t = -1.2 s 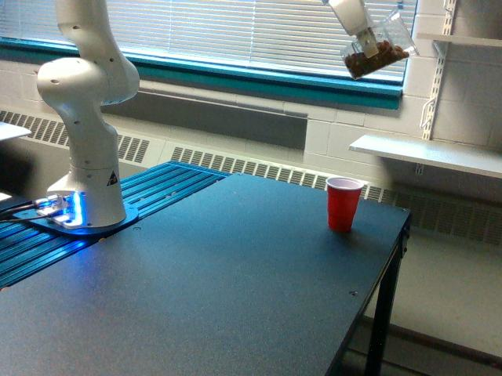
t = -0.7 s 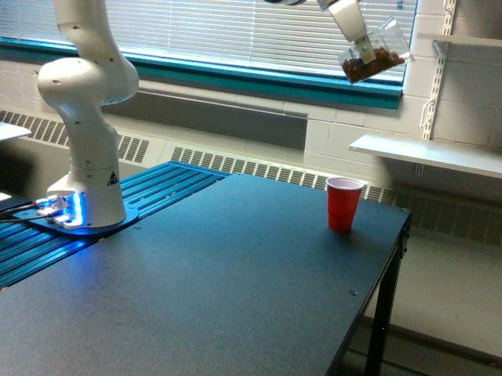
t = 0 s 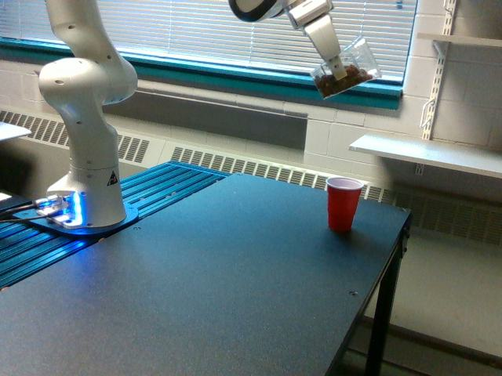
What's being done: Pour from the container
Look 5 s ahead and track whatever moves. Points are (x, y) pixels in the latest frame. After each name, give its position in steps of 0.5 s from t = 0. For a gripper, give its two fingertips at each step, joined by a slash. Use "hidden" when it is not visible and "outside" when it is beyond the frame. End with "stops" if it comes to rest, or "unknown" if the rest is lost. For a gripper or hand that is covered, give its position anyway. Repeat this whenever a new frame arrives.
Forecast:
clear plastic container of beans: (346, 69) (337, 81) (330, 96) (327, 113) (324, 123) (322, 129) (320, 134) stops
gripper: (342, 78)/(342, 77) (330, 88)/(329, 87) (326, 102)/(325, 102) (324, 121)/(323, 121) (318, 131)/(317, 130) (314, 137)/(312, 137) (314, 142)/(313, 141) (316, 145)/(314, 144) (315, 144)/(314, 144) (317, 140)/(316, 140) (317, 138)/(315, 138)

